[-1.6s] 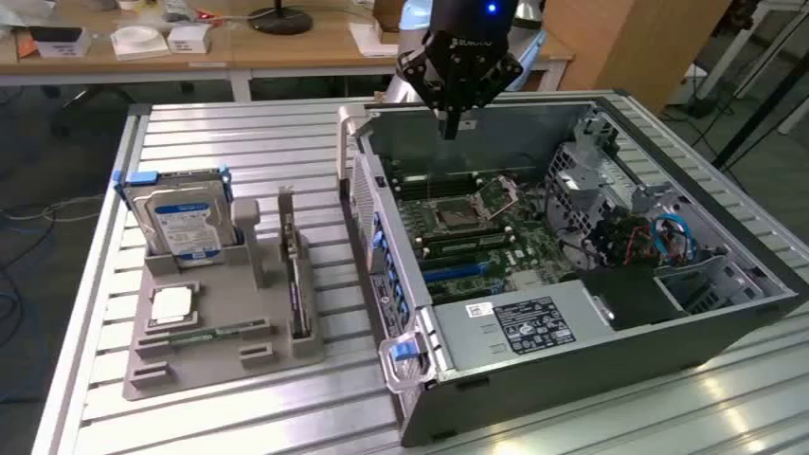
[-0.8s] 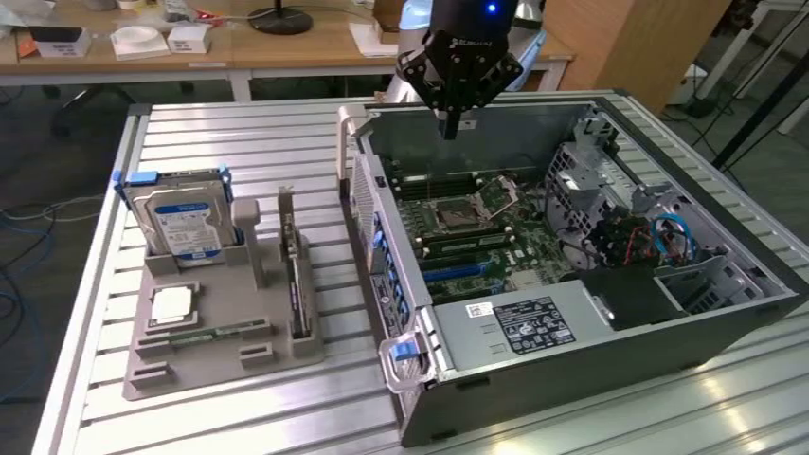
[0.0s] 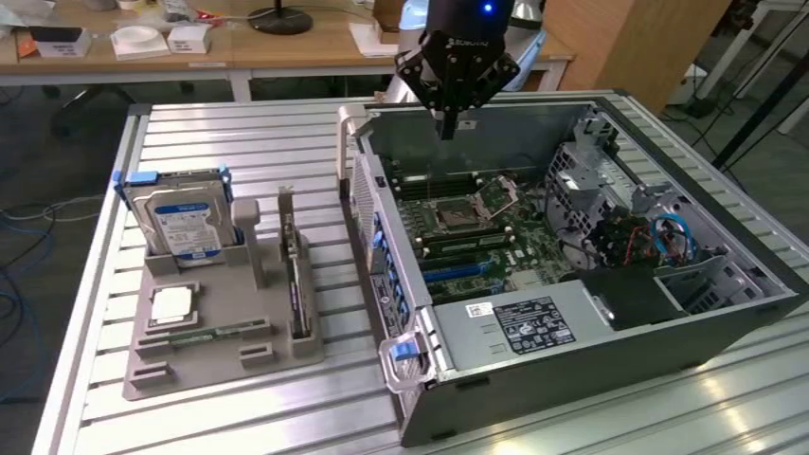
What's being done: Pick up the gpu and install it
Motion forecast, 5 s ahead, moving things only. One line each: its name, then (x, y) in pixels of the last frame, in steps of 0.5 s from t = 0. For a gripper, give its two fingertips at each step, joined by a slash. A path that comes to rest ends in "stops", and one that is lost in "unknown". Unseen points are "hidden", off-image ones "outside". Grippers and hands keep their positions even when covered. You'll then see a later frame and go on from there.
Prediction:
gripper: (443, 138)/(442, 138) (435, 139)/(435, 139) (429, 140)/(428, 140) (424, 140)/(423, 140) (418, 141)/(418, 141) (411, 142)/(411, 142) (405, 142)/(404, 142) (398, 143)/(397, 143) (389, 144)/(389, 144) (381, 145)/(380, 145) (373, 146)/(373, 146)

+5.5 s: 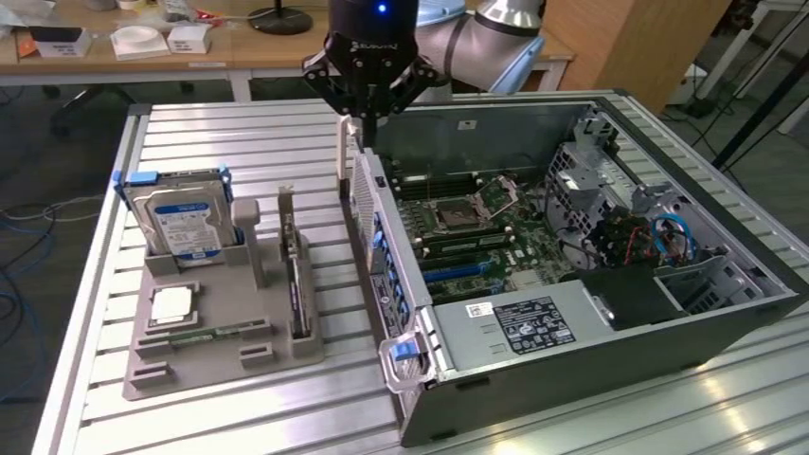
gripper: (367, 147)/(366, 147) (360, 147)/(359, 147) (353, 148)/(353, 148) (347, 149)/(347, 149) (342, 149)/(341, 149) (336, 150)/(335, 150) (328, 151)/(328, 151) (320, 152)/(319, 152) (313, 152)/(312, 152) (307, 153)/(307, 153) (300, 154)/(299, 154)

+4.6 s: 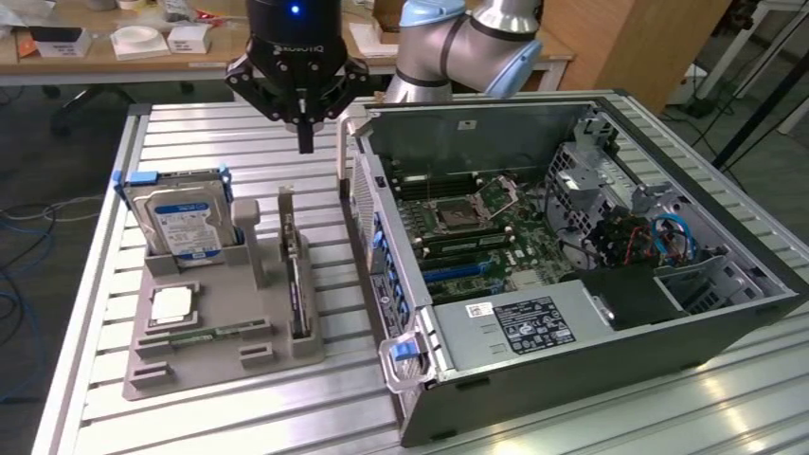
gripper: (306, 153)/(306, 153) (298, 154)/(298, 154) (289, 155)/(289, 155) (282, 156)/(282, 156) (276, 156)/(276, 156) (276, 156)/(276, 156) (276, 156)/(276, 156) (276, 156)/(276, 156) (277, 156)/(275, 156) (287, 156)/(265, 157) (294, 155)/(257, 156)

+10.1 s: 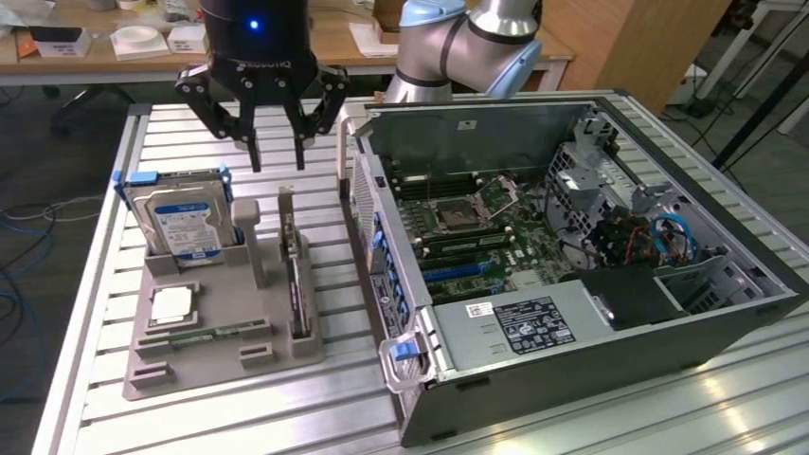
gripper: (299, 170)/(260, 172) (299, 170)/(260, 172) (299, 171)/(260, 173) (299, 174)/(261, 176) (299, 176)/(261, 178) (300, 178)/(262, 180) (301, 180)/(263, 182) (302, 181)/(264, 183) (302, 183)/(265, 186) (303, 187)/(265, 189) (304, 191)/(266, 193)

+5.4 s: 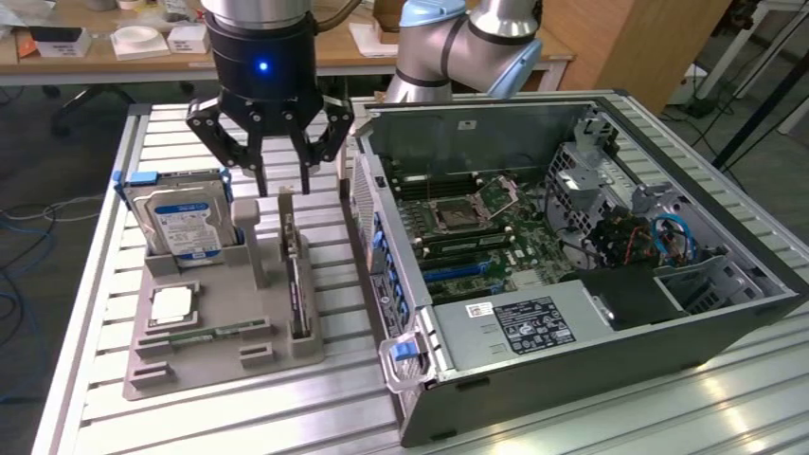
gripper: (304, 194)/(266, 196) (304, 198)/(267, 200) (305, 202)/(268, 204) (305, 205)/(268, 207) (305, 208)/(269, 211) (306, 212)/(269, 215) (306, 216)/(270, 219) (307, 221)/(271, 224) (307, 226)/(271, 229) (307, 231)/(272, 233) (308, 235)/(273, 238)

